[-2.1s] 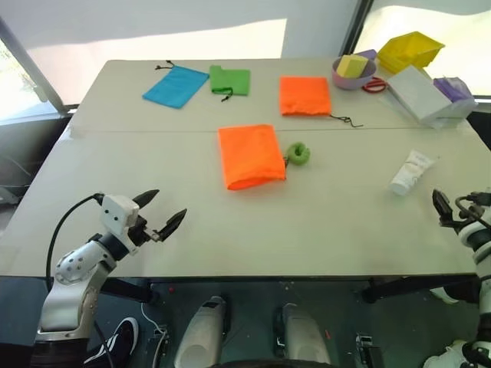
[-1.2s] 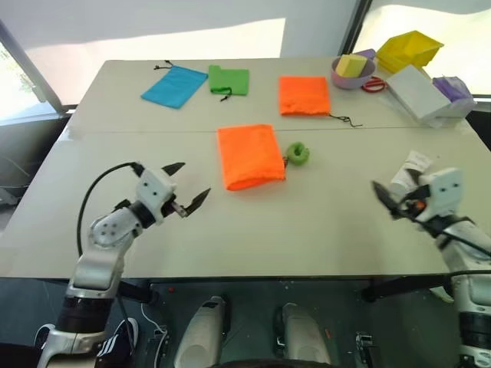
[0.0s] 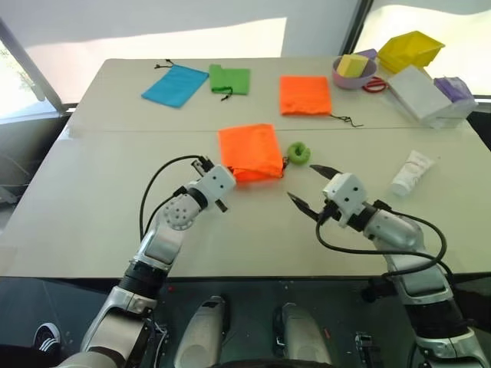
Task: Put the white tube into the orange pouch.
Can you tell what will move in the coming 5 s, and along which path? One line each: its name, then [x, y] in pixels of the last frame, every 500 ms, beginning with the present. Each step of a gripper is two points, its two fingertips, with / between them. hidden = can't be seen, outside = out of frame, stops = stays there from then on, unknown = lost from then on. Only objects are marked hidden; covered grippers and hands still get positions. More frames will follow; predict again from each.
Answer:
orange drawstring pouch: [250, 154] [250, 154] [250, 154] [249, 158] [252, 167] [251, 172] stops
white tube: [411, 173] [411, 173] [411, 172] [408, 172] [408, 172] [408, 172] [408, 172] [408, 172] [407, 171] [363, 169] [313, 208]
green plush ring: [298, 153] [298, 153] [298, 153] [295, 154] [291, 162] stops
left gripper: [232, 169]/[236, 182] [238, 171]/[239, 180] [241, 171]/[243, 175] [242, 177]/[244, 181] [242, 187]/[243, 190] [243, 196]/[244, 199] [248, 202]/[249, 206] stops
right gripper: [287, 192]/[309, 166] [269, 185]/[289, 157] [266, 171]/[283, 151] [281, 166]/[284, 163] [284, 179]/[290, 172] [300, 188]/[321, 167] [359, 163]/[394, 154] [384, 171]/[415, 163] [388, 176]/[409, 175] [353, 187]/[372, 179] [316, 236]/[333, 217]

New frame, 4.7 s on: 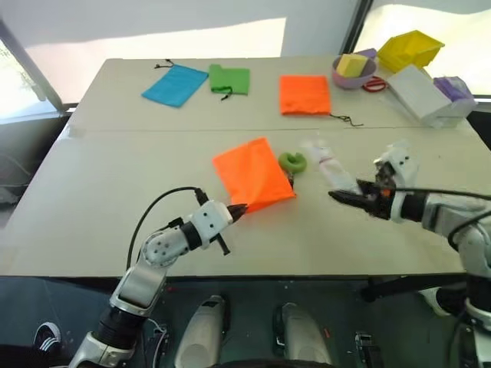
orange drawstring pouch: [253, 174] [252, 174] [253, 173] [253, 171] [253, 169] [248, 168] [246, 166] [245, 165] [244, 167] stops
white tube: [334, 169] [300, 235] [292, 222] [284, 210] [277, 201] [268, 196] [276, 196] [284, 204] [267, 210] [254, 193] hidden
left gripper: [248, 204]/[249, 207] [249, 201]/[250, 205] [249, 201]/[250, 204] [249, 200]/[251, 204] [249, 200]/[251, 203] [249, 199]/[251, 201] [244, 194]/[247, 197] [238, 186]/[240, 189] [236, 185]/[239, 188] [241, 188]/[244, 191] [244, 194]/[247, 197]
right gripper: [328, 193]/[349, 180] [308, 265]/[322, 241] [300, 251]/[315, 229] [291, 237]/[308, 217] [283, 227]/[301, 208] [273, 223]/[291, 204] [281, 222]/[299, 203] [290, 231]/[307, 209] [274, 238]/[291, 216] [257, 217]/[275, 198] [244, 206]/[260, 189]

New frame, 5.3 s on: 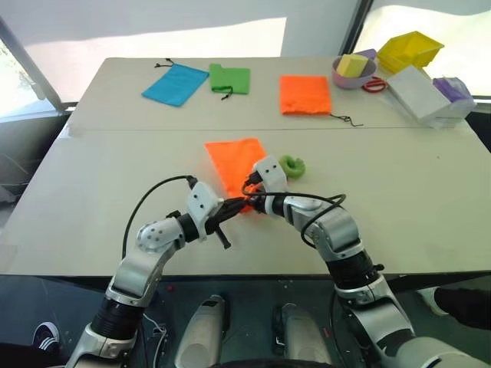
orange drawstring pouch: [239, 171] [237, 171] [237, 175] [232, 178] stops
green plush ring: [292, 166] [288, 166] [288, 166] [285, 165] [290, 167] [302, 182] [300, 174] [299, 166] [296, 162] [293, 160] [296, 154]
left gripper: [245, 198]/[249, 201] [242, 201]/[245, 204] [232, 213]/[235, 217] [228, 217]/[231, 220] [226, 215]/[230, 219] [221, 205]/[232, 224] [248, 189]/[260, 209] [276, 173]/[288, 195] [287, 174]/[298, 193] [289, 180]/[293, 187] [291, 182]/[293, 186]
right gripper: [236, 201]/[250, 184] [242, 208]/[258, 185] [274, 201]/[291, 179] [271, 164]/[290, 153] [282, 168]/[289, 163] [295, 184]/[300, 179] [294, 176]/[299, 171] [294, 167]/[299, 162] [291, 162]/[296, 156] [287, 160]/[292, 155] [290, 154]/[294, 149]

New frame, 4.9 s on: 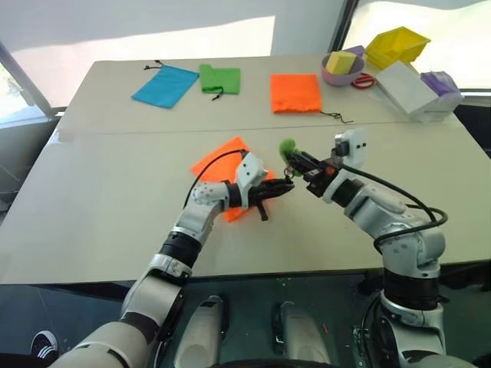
orange drawstring pouch: [235, 179] [234, 178] [236, 177] [241, 177] [244, 177] [242, 176] [242, 175] [242, 175] [243, 180] [245, 183] [246, 183]
green plush ring: [292, 156] [309, 145] [332, 154] [322, 154] [311, 141] [314, 142] [323, 161] [319, 204] [311, 236] [307, 241] [315, 222]
left gripper: [292, 181]/[295, 186] [287, 185]/[288, 189] [267, 204]/[268, 208] [269, 187]/[274, 198] [286, 160]/[297, 180] [302, 169]/[309, 182] [296, 193]/[298, 197] [280, 222]/[281, 226] [282, 202]/[283, 206] [285, 202]/[285, 208] [295, 220]/[293, 231]
right gripper: [286, 156]/[291, 152] [304, 143]/[309, 139] [326, 153]/[331, 149] [317, 153]/[322, 149] [306, 140]/[311, 135] [309, 140]/[314, 136] [317, 159]/[322, 154] [311, 202]/[317, 197] [306, 236]/[311, 228] [300, 241]/[306, 233] [307, 221]/[313, 215]

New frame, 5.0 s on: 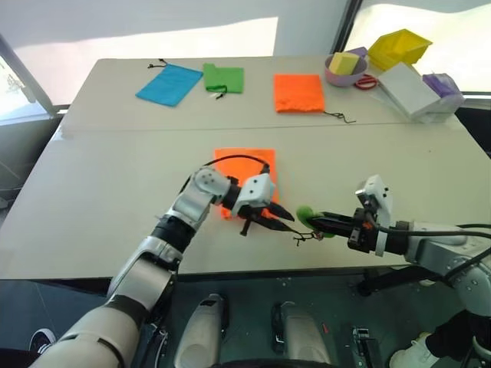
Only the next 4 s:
green plush ring: [315, 222] [315, 220] [315, 216] [324, 220] [335, 225] [340, 230] [342, 220] [327, 211] [320, 206]
left gripper: [295, 220]/[293, 231] [293, 228]/[290, 238] [292, 227]/[289, 236] [284, 224]/[283, 229] [275, 219]/[273, 223] [251, 211]/[249, 215] [247, 210]/[245, 215] [228, 178]/[237, 194] [194, 166]/[210, 186]
right gripper: [307, 221]/[313, 215] [308, 219]/[313, 214] [307, 215]/[313, 210] [316, 219]/[322, 213] [327, 225]/[333, 219] [332, 231]/[338, 224] [335, 221]/[340, 215] [318, 213]/[331, 196] [301, 212]/[319, 188]

